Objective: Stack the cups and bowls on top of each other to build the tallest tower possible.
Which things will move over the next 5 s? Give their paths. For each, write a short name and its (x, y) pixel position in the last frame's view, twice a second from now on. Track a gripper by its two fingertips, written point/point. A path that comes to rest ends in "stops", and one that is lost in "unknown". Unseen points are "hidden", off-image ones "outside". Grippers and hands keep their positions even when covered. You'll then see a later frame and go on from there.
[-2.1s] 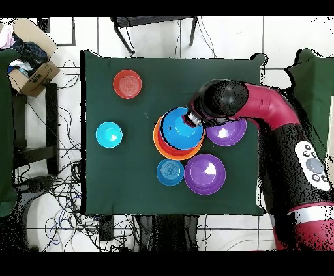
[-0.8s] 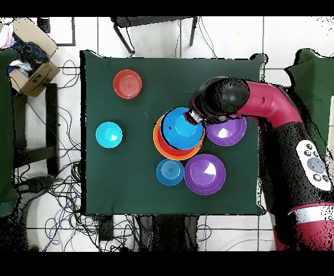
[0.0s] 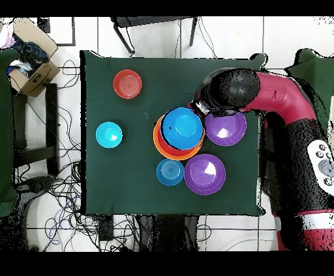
gripper: (196, 107)/(204, 99) (201, 104)/(210, 95) (209, 99)/(218, 91) (232, 87)/(242, 79) (246, 82)/(256, 76) (243, 86)/(253, 80) (243, 90)/(252, 85) (256, 110)/(265, 104) (262, 131)/(271, 126) (248, 136)/(257, 130) (236, 143)/(244, 136)

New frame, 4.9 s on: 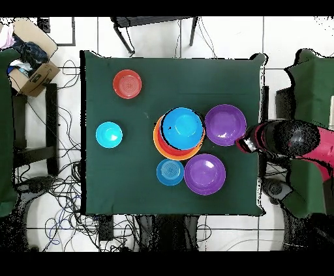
gripper: (238, 141)/(246, 135) (231, 150)/(239, 144) (229, 157)/(237, 150) (233, 150)/(242, 144) (233, 145)/(242, 141) (221, 153)/(231, 150) (214, 157)/(223, 153) (212, 157)/(221, 153) (210, 159)/(218, 155) (210, 158)/(218, 155) (215, 157)/(223, 153)

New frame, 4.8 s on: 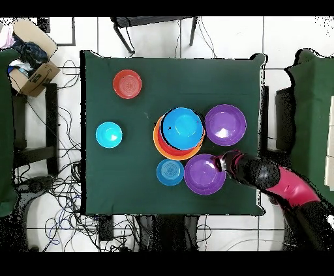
shallow purple bowl: (205, 174) (205, 174) (205, 174) (205, 174) (204, 175) (204, 175) (204, 175) (204, 176) (209, 176) (221, 178) (229, 180)
gripper: (213, 157)/(222, 153) (216, 157)/(225, 154) (216, 162)/(224, 158) (212, 168)/(220, 164) (211, 170)/(219, 167) (212, 171)/(220, 168) (210, 172)/(218, 169) (213, 172)/(217, 170) (220, 172)/(221, 172) (235, 172)/(235, 172) (245, 174)/(245, 174)

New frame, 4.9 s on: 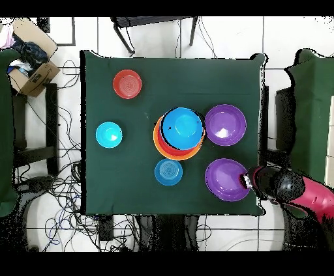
shallow purple bowl: (228, 180) (232, 181) (233, 182) (230, 187) (225, 189) (226, 189) (227, 189) (225, 187) (220, 188) (212, 189) (209, 186)
gripper: (244, 174)/(244, 174) (248, 175)/(248, 175) (249, 176)/(249, 176) (245, 180)/(245, 180) (239, 183)/(239, 183) (242, 185)/(242, 185) (245, 186)/(245, 186) (243, 185)/(243, 185) (236, 187)/(236, 187) (229, 188)/(229, 188) (227, 187)/(227, 187)

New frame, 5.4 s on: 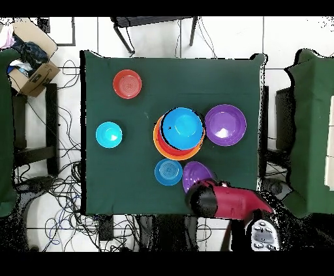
shallow purple bowl: (200, 182) (178, 180) (172, 178) (166, 177) (162, 178) (156, 180) (151, 182) (154, 185) (160, 186) (158, 177) (149, 163)
small ribbed blue bowl: (169, 172) (149, 171) (143, 171) (137, 170) (134, 170) (129, 170) (124, 169) stops
gripper: (214, 183)/(214, 183) (192, 176)/(192, 176) (182, 176)/(182, 176) (180, 177)/(180, 177) (176, 181)/(176, 181) (168, 183)/(168, 183) (163, 183)/(163, 183) (168, 189)/(168, 189) (177, 194)/(177, 194) (175, 181)/(175, 181) (167, 162)/(167, 162)

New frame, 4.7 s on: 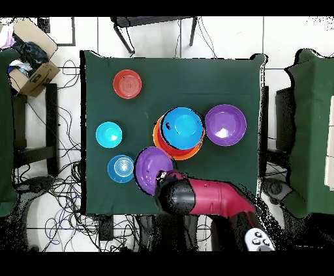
shallow purple bowl: (156, 171) (145, 157) (140, 154) (155, 148) (172, 145) (177, 142) (178, 139) (179, 134) (182, 137) (186, 139) (181, 140)
large blue bowl: (182, 129) (182, 129) (182, 129) (182, 129) (182, 129) (182, 129) (183, 128) (182, 121) (174, 89) (174, 84) (174, 84)
small pink bowl: hidden hidden hidden hidden hidden hidden hidden hidden (176, 119) (162, 135) (163, 131)
gripper: (171, 172)/(171, 172) (164, 158)/(164, 158) (162, 151)/(162, 151) (176, 145)/(176, 145) (193, 143)/(193, 143) (198, 138)/(198, 138) (198, 134)/(198, 134) (198, 130)/(198, 130) (203, 132)/(203, 132) (206, 134)/(206, 134) (201, 134)/(201, 134)

